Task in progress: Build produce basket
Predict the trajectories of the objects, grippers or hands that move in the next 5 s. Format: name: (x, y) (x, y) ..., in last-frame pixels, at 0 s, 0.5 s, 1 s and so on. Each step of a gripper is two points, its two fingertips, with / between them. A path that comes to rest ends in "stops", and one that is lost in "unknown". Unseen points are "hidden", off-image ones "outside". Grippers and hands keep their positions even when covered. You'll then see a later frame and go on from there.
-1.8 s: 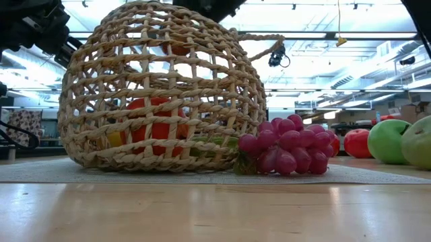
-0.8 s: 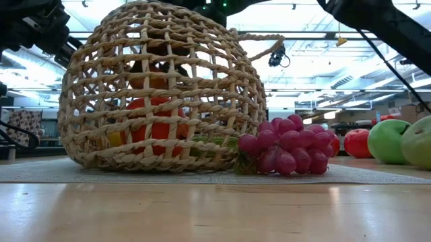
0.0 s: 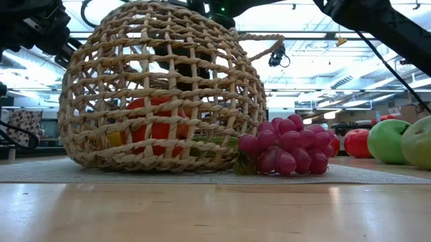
orange-red peach: (160, 112) (188, 130) stops
robot's right gripper: (171, 107)/(180, 116) (169, 73)/(180, 85) outside/(210, 10) outside outside/(371, 27) outside outside outside outside outside outside

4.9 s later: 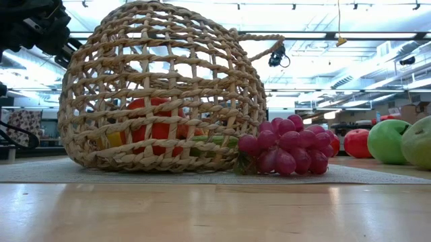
robot's right gripper: outside outside outside (346, 13)/(330, 47) outside outside outside outside outside outside outside

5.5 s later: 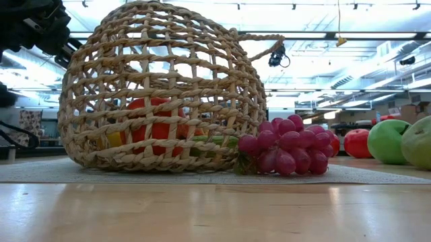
orange: hidden hidden (165, 61) (161, 96) (146, 79) (136, 94) (127, 119) (124, 130) stops
robot's right gripper: outside outside/(197, 24) (149, 42)/(162, 72) (156, 88)/(171, 98) (130, 57)/(147, 75) (139, 69)/(156, 86) (145, 43)/(164, 65) outside/(213, 14) (272, 9)/(283, 15) (330, 33)/(332, 39) outside/(425, 73)

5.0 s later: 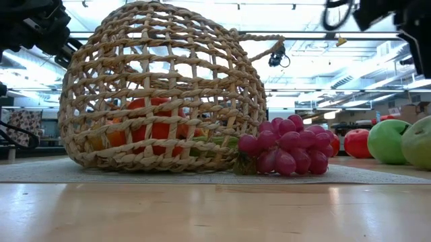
robot's right gripper: outside/(425, 73) (427, 108)/(429, 104) outside outside outside (323, 28)/(330, 58) outside outside outside outside outside

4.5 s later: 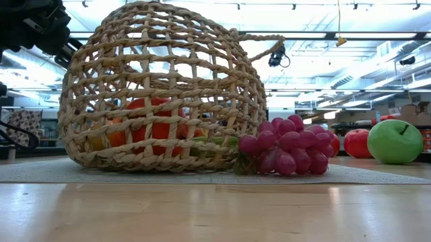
yellow-green pear: hidden hidden hidden hidden hidden (153, 50) (152, 99) hidden hidden hidden hidden
robot's right gripper: outside outside outside outside outside (132, 28)/(152, 60) (123, 84)/(144, 105) (129, 82)/(149, 103) (174, 3)/(189, 27) outside/(259, 17) (294, 56)/(301, 67)

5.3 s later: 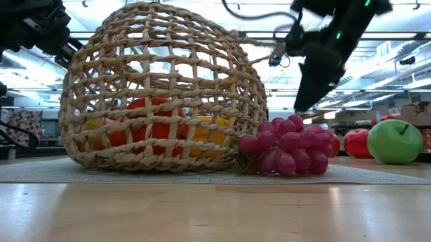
red-yellow peach: hidden hidden hidden hidden hidden hidden hidden (305, 61) (322, 1) hidden hidden
robot's right gripper: (297, 108)/(304, 111) (278, 117)/(283, 120) (275, 138)/(281, 140) (276, 143)/(281, 144) (272, 139)/(279, 140) (291, 155)/(295, 153) (284, 135)/(290, 137) (285, 58)/(290, 72) outside outside outside

